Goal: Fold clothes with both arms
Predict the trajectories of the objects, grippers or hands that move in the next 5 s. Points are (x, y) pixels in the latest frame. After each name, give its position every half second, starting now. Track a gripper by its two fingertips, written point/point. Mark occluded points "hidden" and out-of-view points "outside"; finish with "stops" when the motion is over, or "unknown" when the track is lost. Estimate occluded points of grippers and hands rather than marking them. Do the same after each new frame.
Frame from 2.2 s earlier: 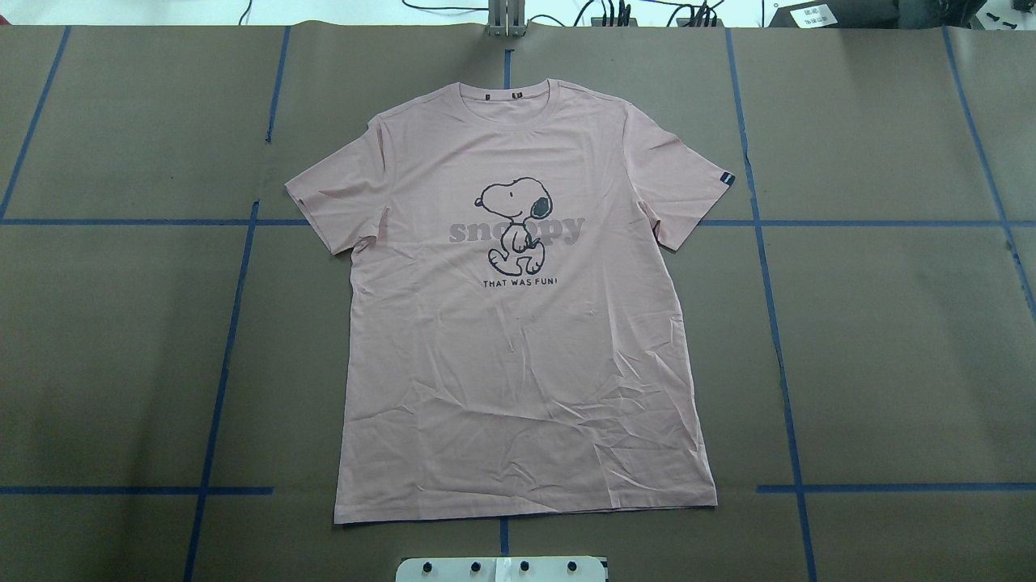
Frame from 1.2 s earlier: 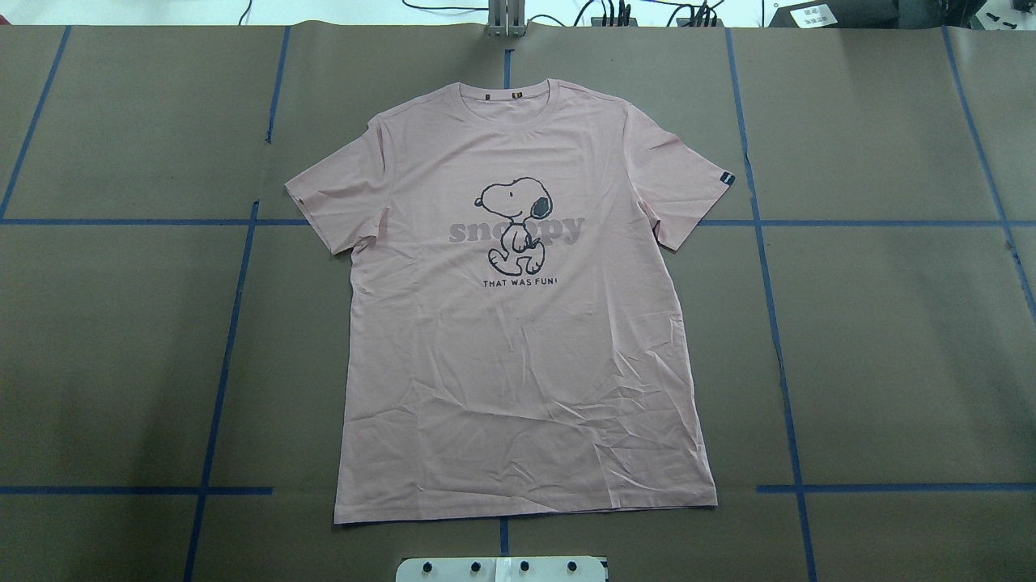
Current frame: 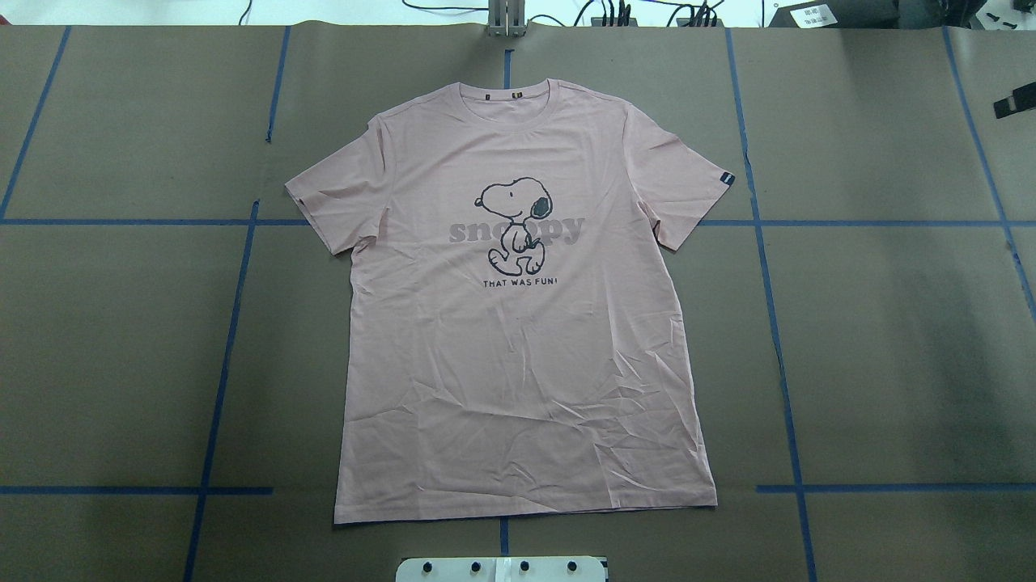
robot's right gripper: (1008, 109)/outside (835, 112)/(887, 113) (721, 148)/(753, 151) (704, 157)/(728, 159) (713, 164)/(736, 165) (714, 170)/(738, 171) (715, 174)/(738, 175) (723, 174)/(724, 174) (698, 160)/(699, 160) (618, 151)/(620, 151) (583, 157)/(585, 158)

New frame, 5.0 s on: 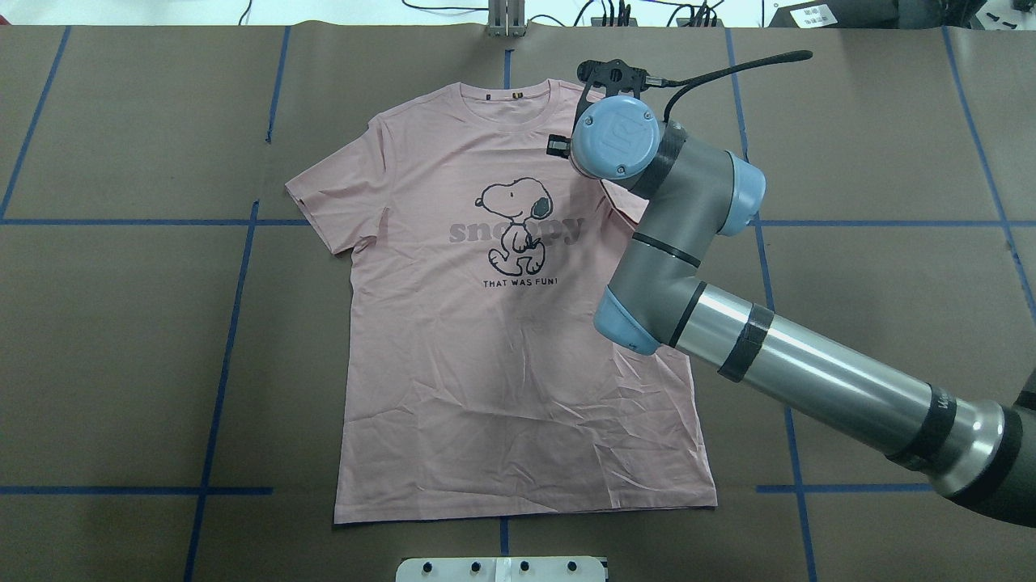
robot's left gripper: outside outside outside (106, 102)/(156, 114) (243, 145)/(281, 146) (271, 166)/(303, 166) (281, 173)/(310, 174) (285, 181)/(310, 181) (298, 186)/(304, 186) (313, 176)/(314, 176) (354, 152)/(355, 152)
robot's right gripper: (582, 157)/(585, 157) (571, 124)/(611, 130) (664, 54)/(724, 55) (853, 45)/(910, 35) (910, 54)/(964, 41) (912, 55)/(967, 42) stops

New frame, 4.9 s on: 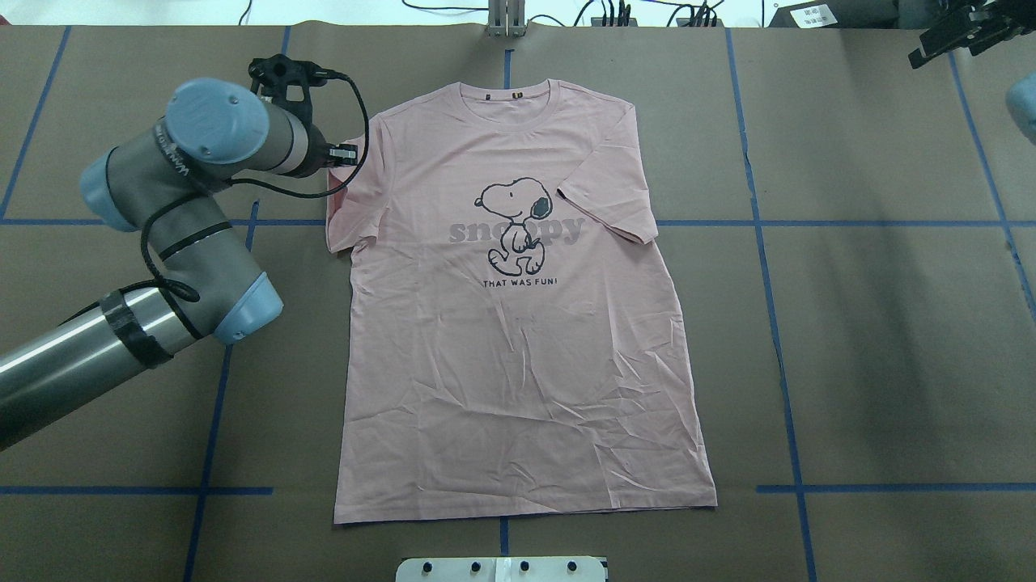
robot's left gripper: (343, 157)/(344, 157) (386, 147)/(388, 147) (389, 151)/(429, 153) (368, 182)/(432, 186) (351, 293)/(417, 296) (347, 430)/(408, 425) (335, 510)/(376, 504) (331, 516)/(365, 510) (334, 516)/(361, 512) (341, 516)/(357, 514) (351, 515)/(352, 515)
robot's right gripper: (916, 61)/(971, 48) (915, 59)/(970, 47) (903, 59)/(958, 49) (821, 149)/(881, 145) (760, 308)/(826, 310) (708, 414)/(775, 418) (702, 436)/(769, 438) stops

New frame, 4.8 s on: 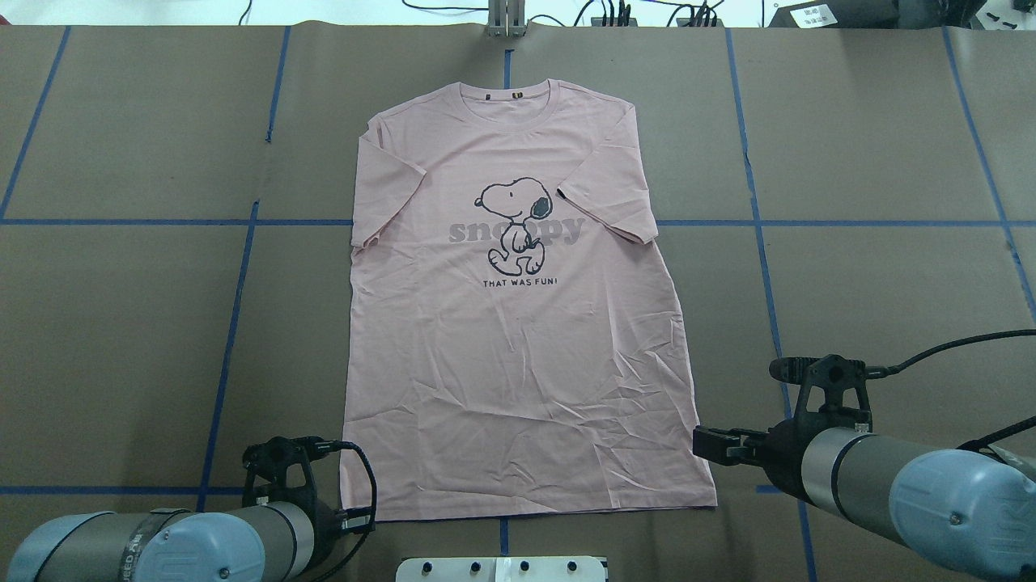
pink Snoopy T-shirt: (518, 310) (518, 310) (518, 310) (518, 310) (518, 310) (518, 310) (516, 321) (511, 357) (507, 364) (505, 327) (503, 290)
robot's left gripper: (349, 515)/(350, 515) (353, 514)/(354, 514) (353, 510)/(355, 510) (355, 502)/(356, 502) (355, 501)/(356, 501) (355, 500)/(356, 500) (355, 498)/(356, 498) (320, 516)/(321, 516) (279, 481)/(280, 481) (312, 311)/(314, 311) (322, 212)/(323, 212)
robot's right gripper: (701, 435)/(768, 436) (701, 435)/(768, 437) (700, 450)/(754, 454) (699, 477)/(733, 481) (696, 489)/(730, 493) (707, 495)/(712, 496) (703, 492)/(704, 492) (734, 505)/(735, 505) (734, 482)/(735, 482) (685, 345)/(686, 345) (651, 221)/(652, 221)

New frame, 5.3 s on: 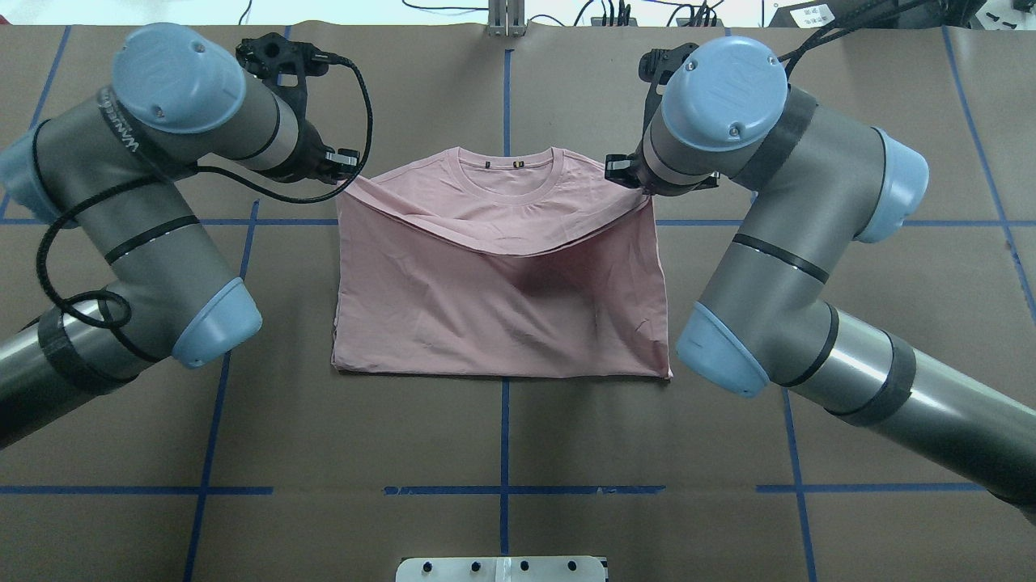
pink Snoopy T-shirt: (502, 268) (501, 264) (500, 260) (500, 260) (500, 260) (500, 260) (500, 260) (500, 260) (466, 238) (431, 215) (395, 192)
robot's left gripper: (331, 180)/(332, 180) (337, 160)/(338, 160) (327, 165)/(343, 168) (288, 165)/(342, 179) (273, 254)/(323, 260) (326, 328)/(357, 329) (332, 337)/(357, 338) (343, 339)/(343, 339) (301, 285)/(302, 285) (267, 146)/(267, 146) (266, 72)/(267, 73)
robot's right gripper: (648, 190)/(648, 190) (646, 159)/(647, 159) (648, 157)/(661, 157) (649, 154)/(700, 150) (670, 153)/(728, 149) stops

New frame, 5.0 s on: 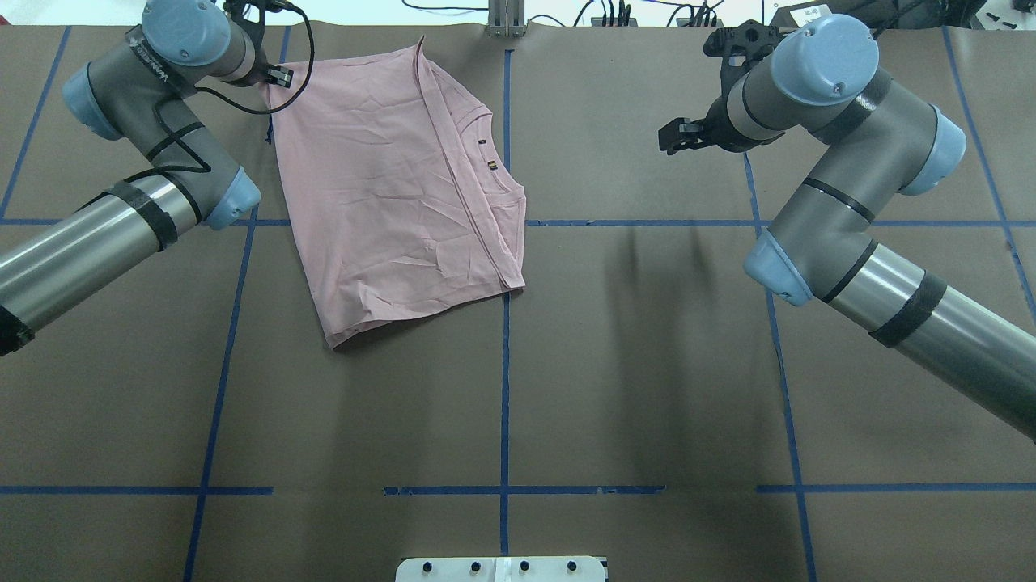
pink Snoopy T-shirt: (393, 191) (388, 191) (388, 191) (388, 191) (388, 191) (388, 191) (389, 191) (392, 193) (425, 219) (472, 255) (497, 285)
robot's left gripper: (265, 71)/(267, 72) (230, 61)/(267, 78) (219, 56)/(270, 79) (220, 54)/(271, 78) (220, 54)/(272, 78) (218, 56)/(270, 80) (216, 58)/(268, 82) (216, 58)/(268, 82) (219, 56)/(270, 80) (223, 55)/(275, 79) (228, 55)/(279, 79)
robot's right gripper: (668, 148)/(726, 144) (594, 146)/(650, 152) (500, 163)/(540, 172) (496, 195)/(531, 200) (496, 213)/(528, 217) (498, 226)/(527, 229) (504, 229)/(528, 232) (514, 231)/(515, 231) (519, 234)/(520, 234) (581, 314)/(582, 314) (601, 369)/(605, 369)

